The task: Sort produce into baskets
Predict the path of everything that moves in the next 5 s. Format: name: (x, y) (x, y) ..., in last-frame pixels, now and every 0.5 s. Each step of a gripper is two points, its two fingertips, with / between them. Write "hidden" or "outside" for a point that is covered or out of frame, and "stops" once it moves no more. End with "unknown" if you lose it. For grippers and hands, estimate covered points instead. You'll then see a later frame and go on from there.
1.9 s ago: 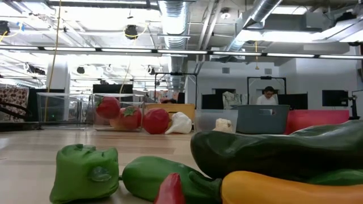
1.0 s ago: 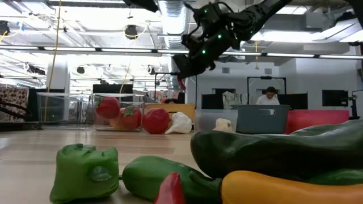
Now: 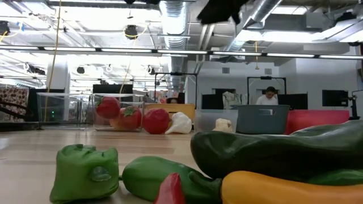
green bell pepper: (86, 173) (86, 173) (86, 173) (86, 173) (86, 173) (86, 173) (93, 171) (114, 130) (142, 93) (172, 76) hidden
robot's left gripper: (158, 3)/outside (157, 42)/outside (148, 140)/(21, 162) (142, 174)/outside (132, 178)/outside (133, 178)/outside (133, 177)/outside (118, 175)/(84, 188) (162, 75)/(155, 76) (169, 79)/(169, 81) (165, 81)/(167, 85)
robot's right gripper: (196, 20)/(200, 24) outside outside outside outside/(264, 0) outside outside outside outside/(266, 3) outside/(267, 8) outside/(266, 10)

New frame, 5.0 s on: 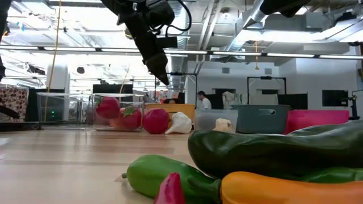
dark green cucumber: (282, 153) (282, 153) (282, 153) (276, 152) (270, 151) (264, 150) (183, 97) (159, 87) (176, 86) hidden hidden
robot's left gripper: (165, 81)/(167, 85) (167, 80)/(169, 84) (167, 81)/(169, 84) (167, 81)/(169, 84) (167, 81)/(170, 84) (169, 78)/(170, 81) (156, 42)/(156, 41) (123, 26)/(117, 18) (117, 20)/(108, 10) (120, 19)/(111, 9) (138, 20)/(120, 2)
robot's right gripper: outside/(266, 10) outside/(300, 32) outside/(322, 99) outside/(331, 125) outside/(350, 167) (361, 163)/(316, 156) (233, 104)/(220, 103) (183, 92)/(181, 87) (191, 89)/(191, 84) (193, 91)/(194, 84) (206, 87)/(203, 78)

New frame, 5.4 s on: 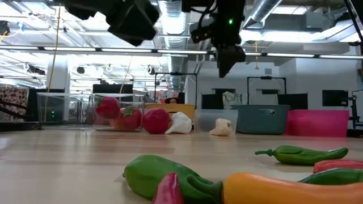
plump green jalapeno: (167, 180) (167, 180) (167, 180) (170, 176) (181, 104) hidden hidden hidden hidden hidden hidden
robot's left gripper: (152, 34)/(118, 9) (172, 81)/(108, 51) (187, 179)/outside (170, 194)/outside (183, 90)/(175, 88) (177, 57)/(177, 57) (166, 71)/(168, 72) (165, 75)/(167, 75) stops
robot's right gripper: (222, 77)/(220, 68) (216, 57)/(218, 50) (210, 36)/(213, 40) (216, 14)/(218, 26) (251, 2)/(243, 16) (252, 3)/(244, 17) (250, 4)/(242, 18) outside/(259, 14) (354, 90)/(312, 85) (322, 121)/(292, 111) (295, 137)/(275, 128)

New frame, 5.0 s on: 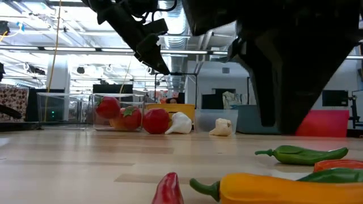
slim curved green chili: (305, 155) (305, 155) (305, 155) (308, 155) (263, 134) (218, 113) (183, 96) hidden hidden hidden hidden
robot's left gripper: (167, 74)/(168, 74) (164, 77)/(165, 77) (164, 77)/(165, 77) (164, 74)/(164, 75) (136, 40)/(136, 39) (110, 35)/(108, 30) (112, 37)/(109, 32) (116, 40)/(111, 33) (144, 18)/(130, 3) (176, 10)/outside (217, 160)/(150, 179)
robot's right gripper: (295, 137)/(275, 128) (297, 149)/(276, 139) (327, 179)/(298, 164) (304, 168)/(297, 165) (213, 108)/(211, 107) (175, 92)/(176, 91) (182, 98)/(184, 97) (190, 93)/(194, 91) (201, 59)/(205, 58) (201, 17)/(206, 21) outside/(204, 2)

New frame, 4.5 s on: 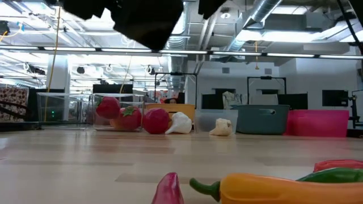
crimson chili with green stem: (168, 192) (168, 192) (176, 192) (181, 193) (188, 194) (207, 189) (228, 171) (209, 102) (192, 75) hidden hidden
orange pepper: (282, 192) (282, 192) (286, 192) (288, 192) (288, 192) (277, 184) (251, 165) (232, 151) stops
wrinkled green pepper: (337, 179) (337, 179) (337, 179) (337, 179) (337, 179) (329, 176) (311, 169) (306, 166) stops
robot's left gripper: (176, 10)/outside (217, 160)/(150, 179) outside outside outside outside (187, 169)/(180, 172) (192, 106)/(189, 106) (180, 64)/(179, 64) (169, 80)/(169, 81) (163, 82)/(165, 85)
robot's right gripper: (201, 17)/(206, 21) outside/(204, 2) outside outside outside outside outside outside (208, 1)/(211, 6) outside/(213, 0) outside

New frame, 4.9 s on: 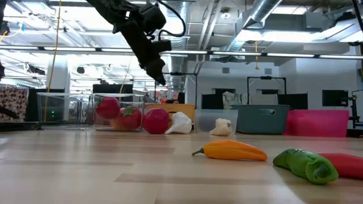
bright red pepper: (342, 165) (342, 165) (342, 165) (342, 165) (342, 165) (342, 165) (285, 110) (213, 40) (181, 62) hidden hidden
robot's left gripper: (163, 82)/(164, 85) (163, 84)/(165, 86) (165, 85)/(167, 87) (165, 85)/(167, 87) (165, 85)/(167, 87) (165, 85)/(166, 87) (165, 85)/(166, 87) (154, 60)/(154, 61) (145, 27)/(143, 22) (144, 23)/(137, 15) (182, 32)/(172, 19)
robot's right gripper: outside outside (340, 8)/(322, 42) outside/(349, 120) outside/(339, 154) outside/(343, 169) (349, 189)/(338, 185) (206, 45)/(207, 46) (176, 62)/(177, 63) (170, 85)/(175, 87) (172, 34)/(177, 39)

